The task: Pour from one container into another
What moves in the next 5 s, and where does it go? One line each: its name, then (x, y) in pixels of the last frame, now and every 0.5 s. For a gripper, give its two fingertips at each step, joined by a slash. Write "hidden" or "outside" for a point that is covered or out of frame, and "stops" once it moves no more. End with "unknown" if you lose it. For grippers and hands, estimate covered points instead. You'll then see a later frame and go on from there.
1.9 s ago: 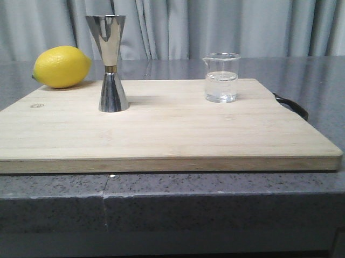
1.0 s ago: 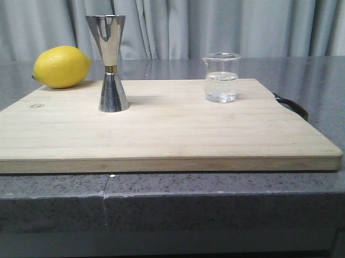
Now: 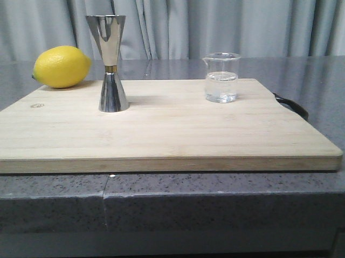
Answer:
steel double-cone jigger: (109, 62) (109, 62) (109, 62) (109, 62) (109, 62) (109, 62) (110, 62) (111, 61) (121, 28) (115, 6) (111, 0)
robot's left gripper: outside outside outside outside (85, 48)/(115, 48) (101, 59)/(130, 59) (113, 67)/(140, 66) (121, 67)/(131, 67) (134, 37)/(144, 37) outside outside
robot's right gripper: outside outside outside (326, 28)/outside (317, 43)/outside (316, 38)/outside (314, 37)/outside (314, 37)/outside (277, 28)/(309, 26) (230, 66)/(262, 62) (209, 72)/(247, 67)

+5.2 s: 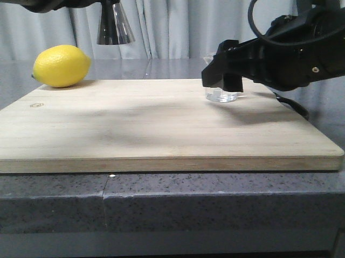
steel double-cone jigger: (111, 0) (111, 0) (111, 0) (111, 3) (119, 10) (129, 18) (135, 22) (137, 23) (139, 24) stops
robot's left gripper: outside outside outside outside outside (148, 19)/(158, 17) (148, 18)/(158, 16) (152, 19)/(163, 17) stops
robot's right gripper: (204, 76)/(241, 71) (194, 80)/(229, 75) (194, 80)/(228, 75) (200, 77)/(222, 74) (200, 32)/(223, 28) outside outside outside outside outside outside

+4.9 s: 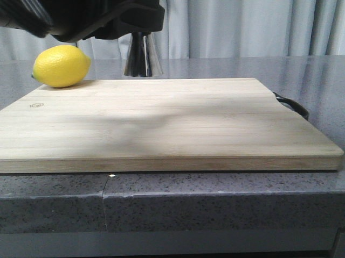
steel double-cone jigger: (140, 24) (140, 25) (140, 26) (140, 26) (141, 27) (141, 27) (141, 27) (141, 27) (141, 27) (135, 27) (114, 37)
small glass beaker: hidden hidden hidden hidden hidden (233, 57) (226, 69) stops
robot's left gripper: (153, 19)/(163, 17) (153, 21)/(163, 19) (153, 22)/(164, 20) (154, 21)/(164, 20) (155, 21)/(165, 20) (155, 22)/(165, 21) (155, 22)/(165, 21) (155, 22)/(165, 21) (155, 22)/(165, 21) (141, 15)/(151, 15) (116, 27)/(124, 27)
robot's right gripper: outside outside outside outside (221, 9)/(236, 4) (212, 62)/(223, 58) (206, 76)/(216, 72) (204, 76)/(216, 71) (199, 56)/(217, 53) outside outside

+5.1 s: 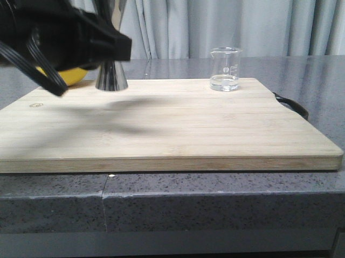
steel double-cone jigger: (110, 39) (117, 61) (119, 62) (122, 61) stops
robot's left gripper: (120, 42)/(129, 43) (128, 66)/(136, 66) (130, 68)/(138, 69) (132, 69)/(141, 70) (132, 69)/(141, 70) (131, 82)/(147, 83) (126, 81)/(154, 84) (118, 70)/(147, 72) outside outside outside

